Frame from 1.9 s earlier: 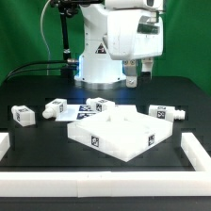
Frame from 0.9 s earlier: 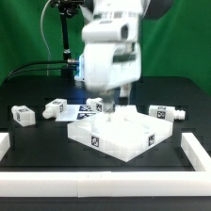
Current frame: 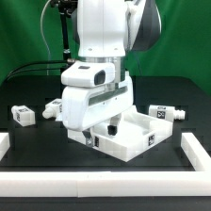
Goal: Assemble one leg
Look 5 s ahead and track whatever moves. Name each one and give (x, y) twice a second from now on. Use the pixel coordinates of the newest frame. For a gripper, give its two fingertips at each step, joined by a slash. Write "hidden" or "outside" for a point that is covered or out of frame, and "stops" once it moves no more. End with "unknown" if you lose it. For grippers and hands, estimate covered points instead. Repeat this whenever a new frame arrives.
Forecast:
white square tabletop: (121, 131) (121, 131) (121, 131) (120, 133) (119, 135) (123, 140) (134, 149) (137, 151) (146, 153) (149, 155) (149, 155)
gripper: (94, 144)/(110, 134) (94, 148)/(112, 137) (95, 149)/(115, 136) (101, 144)/(108, 140) (88, 143)/(90, 142) (85, 146)/(88, 145) (87, 160)/(91, 160) (88, 161)/(91, 160) (101, 160)/(105, 160) (93, 160)/(114, 161) (90, 114)/(125, 114)

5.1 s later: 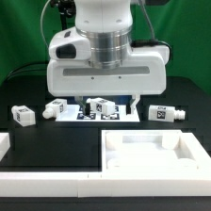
white table leg with tags: (102, 106) (102, 106) (102, 106) (102, 106) (102, 106) (102, 106) (102, 106) (102, 106) (102, 106) (103, 106) (107, 93)
gripper: (90, 115)/(125, 114) (91, 110)/(124, 110) (98, 102)/(128, 101) (107, 98)/(135, 95) (104, 99)/(128, 93) (106, 97)/(128, 92) (106, 100)/(127, 94) (101, 103)/(122, 97) (98, 107)/(118, 101) (98, 108)/(114, 103) (103, 99)/(112, 96)

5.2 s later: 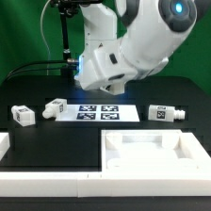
white table leg with tags: (110, 85) (111, 81) (133, 75) (122, 80) (159, 84) (167, 95) (174, 105) (180, 119) (186, 132) (192, 137) (189, 142)
gripper: (107, 87)/(117, 85) (107, 83)/(118, 80) (124, 76)/(137, 72) (115, 78)/(129, 76) (151, 82)/(167, 80) (141, 85)/(158, 84) (170, 104)/(188, 102) (168, 106)/(186, 105) (178, 128)/(195, 126) (184, 131)/(201, 129) (179, 138)/(196, 136)

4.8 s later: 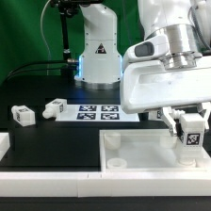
white table leg with tags: (190, 140) (188, 143) (189, 143) (191, 143) (191, 142) (191, 142) (191, 142) (185, 142) (187, 143) (190, 143) (192, 144)
gripper: (181, 136)/(198, 133) (178, 139)/(195, 137) (175, 141)/(200, 137) (179, 131)/outside (168, 135)/(208, 125) (176, 133)/outside (167, 137)/(209, 133) (174, 137)/(200, 135) (177, 136)/(195, 137) (182, 134)/(191, 140) (182, 132)/(209, 139)

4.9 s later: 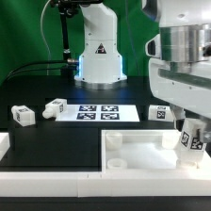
white table leg with tags: (192, 144) (192, 144) (191, 144) (189, 144) (189, 145) stops
gripper: (185, 132)/(203, 139) (177, 132)/outside (173, 136)/(209, 136) (182, 135)/(200, 137) (188, 134)/(198, 140) (187, 133)/(206, 143) (177, 135)/outside (166, 138)/(209, 138) (178, 137)/(197, 139) (185, 134)/(193, 140) (183, 134)/(198, 144)

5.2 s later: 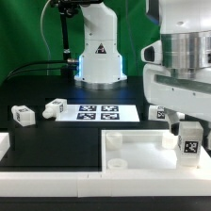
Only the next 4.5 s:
gripper: (180, 136)/(209, 146) (174, 138)/outside (183, 140)/(203, 141) (186, 138)/(199, 143) (189, 137)/(197, 146) (173, 136)/(209, 146) (169, 141)/outside (181, 141)/(199, 143) (186, 140)/(196, 147) (190, 139)/(196, 147)

